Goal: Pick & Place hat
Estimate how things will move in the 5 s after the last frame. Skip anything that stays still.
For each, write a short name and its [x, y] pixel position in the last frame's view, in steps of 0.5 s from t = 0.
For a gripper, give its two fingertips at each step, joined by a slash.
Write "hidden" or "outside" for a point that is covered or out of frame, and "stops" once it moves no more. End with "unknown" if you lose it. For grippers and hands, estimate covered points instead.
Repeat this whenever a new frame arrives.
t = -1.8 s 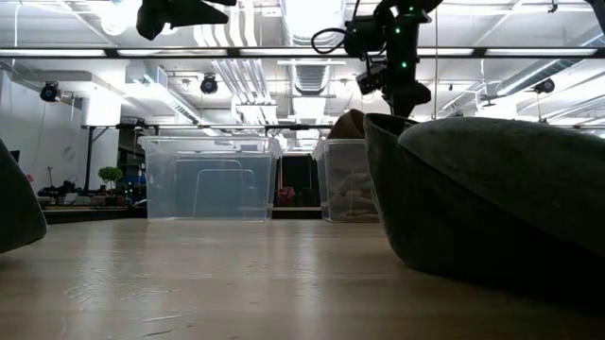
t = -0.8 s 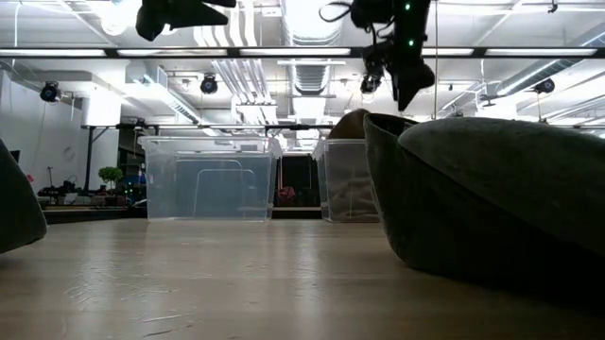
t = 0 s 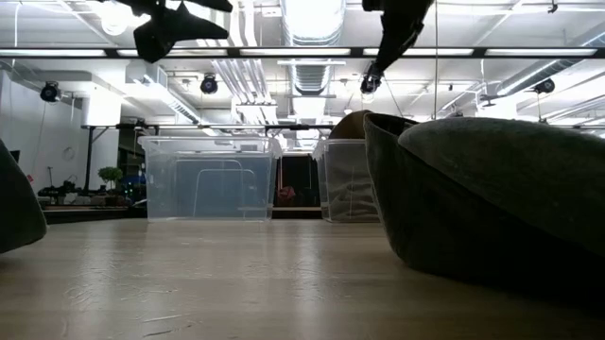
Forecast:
dark green cap: [506, 200] [506, 200] [506, 200] [506, 200] [506, 200] [506, 200] [505, 202] [511, 216] [504, 212] [407, 148] [306, 59]
robot's left gripper: [225, 30]/[230, 7] [228, 95]/[239, 65] [249, 103]/[264, 52] [318, 132]/[351, 56] [371, 159]/[413, 77] [376, 168]/[417, 93] [387, 181]/[430, 107] [396, 190]/[415, 160] [409, 141]/[410, 140] [314, 102]/[314, 102] [243, 22]/[243, 22]
robot's right gripper: [376, 68]/[377, 72] [375, 73]/[375, 79] [376, 76]/[376, 82] [376, 76]/[376, 82] [376, 76]/[377, 82] [376, 76]/[376, 82] [376, 76]/[376, 82] [376, 76]/[376, 82] [376, 76]/[376, 82] [371, 63]/[372, 70] outside/[363, 10]

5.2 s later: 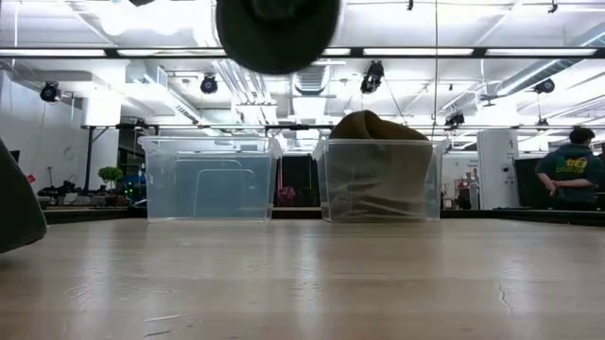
dark green cap: [278, 24] [257, 1] [235, 2] [238, 2] [242, 3] [246, 5] [261, 12] [264, 29] [252, 48] [241, 68] [233, 75]
robot's left gripper: outside outside outside outside outside outside outside [179, 7]/[185, 2] [185, 8]/[189, 0] outside outside
robot's right gripper: outside outside outside outside outside outside outside [300, 16]/[301, 16] [280, 57]/[280, 57] [275, 75]/[275, 75] [266, 64]/[266, 64]

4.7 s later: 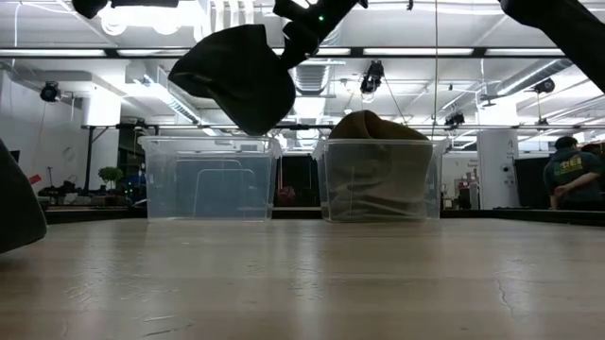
dark green cap: [236, 76] [230, 75] [224, 75] [221, 74] [230, 53] [253, 11] [259, 8] [265, 13] [266, 8] [269, 26] [269, 22]
robot's left gripper: outside outside [176, 0]/outside [175, 0]/outside [175, 0]/outside [172, 13]/[178, 5] [181, 0]/outside outside outside outside outside
robot's right gripper: [274, 72]/[274, 72] [261, 59]/[261, 59] [264, 75]/[264, 75] [262, 75]/[262, 75] [260, 68]/[260, 68] outside outside [298, 6]/[298, 7] [300, 6]/[300, 6] [328, 27]/[329, 28] [335, 13]/[335, 14]

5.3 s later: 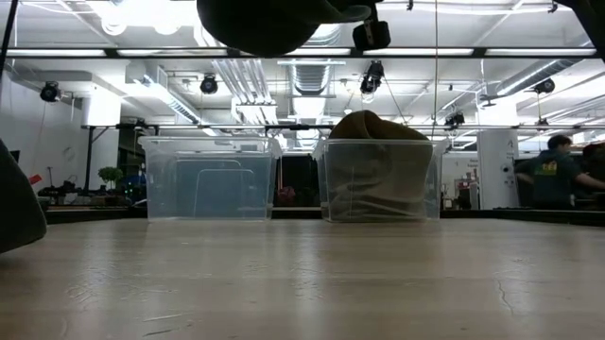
dark green cap: [269, 19] [265, 20] [255, 26] [224, 33] [199, 47] [199, 76] [201, 111] [199, 128] [201, 140] [201, 145] [199, 149]
robot's left gripper: outside outside outside [229, 6]/[229, 7] [211, 29]/[210, 29] [225, 62]/[224, 63] [219, 106]/[219, 106] [216, 121]/[215, 121] [220, 129]/[220, 131] [217, 127]/[216, 135] [219, 117]/[217, 126]
robot's right gripper: [336, 15]/[336, 15] [336, 15]/[337, 15] [331, 6]/[332, 16] [340, 2]/[342, 31] outside/[349, 14] outside/[348, 15] outside/[348, 17] outside/[349, 24] stops

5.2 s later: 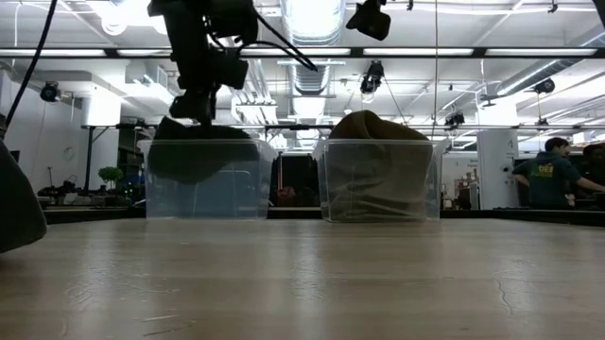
dark green cap: [199, 152] [200, 161] [200, 165] [200, 165] [200, 165] [200, 165] [200, 169] [200, 180] [200, 186] stops
dark green cap: [16, 206] [16, 206] [16, 206] [16, 206] [16, 206] [16, 206] [17, 205] [19, 203] [23, 199] [35, 196] [60, 208]
robot's left gripper: [210, 115]/[208, 124] [220, 97]/[220, 101] [202, 86]/[201, 84] [146, 64]/[151, 52] outside outside outside outside outside outside outside
robot's right gripper: outside/[349, 25] outside/[348, 25] [355, 15]/[353, 41] [359, 26]/[357, 52] [361, 27]/[357, 52] [365, 36]/[360, 62] [366, 35]/[361, 60] [366, 35]/[361, 59] outside/[348, 17] outside outside

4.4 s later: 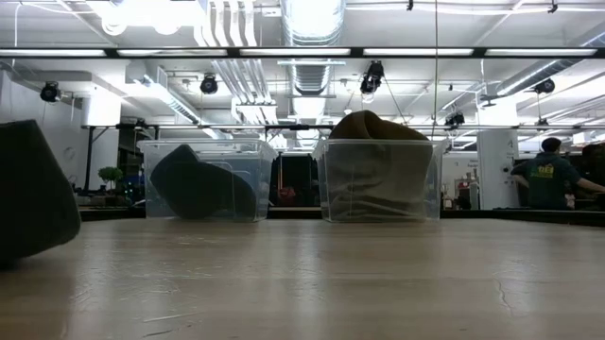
dark green cap: [30, 194] [55, 206] [93, 210] [128, 161] [246, 92] [268, 30] [245, 57] [221, 83] [214, 108] [230, 129] [233, 138]
robot's left gripper: outside outside outside [4, 120]/[5, 119] [176, 78]/[177, 77] [214, 23]/[214, 22] [203, 30]/[204, 29] [182, 71]/[183, 71] [198, 103]/[201, 100] [198, 88]/[203, 82] [191, 97]/[191, 96]
robot's right gripper: outside outside outside [435, 26]/[435, 26] [439, 18]/[439, 18] [454, 21]/[454, 21] [453, 50]/[453, 50] [455, 55]/[455, 55] [458, 67]/[458, 67] stops

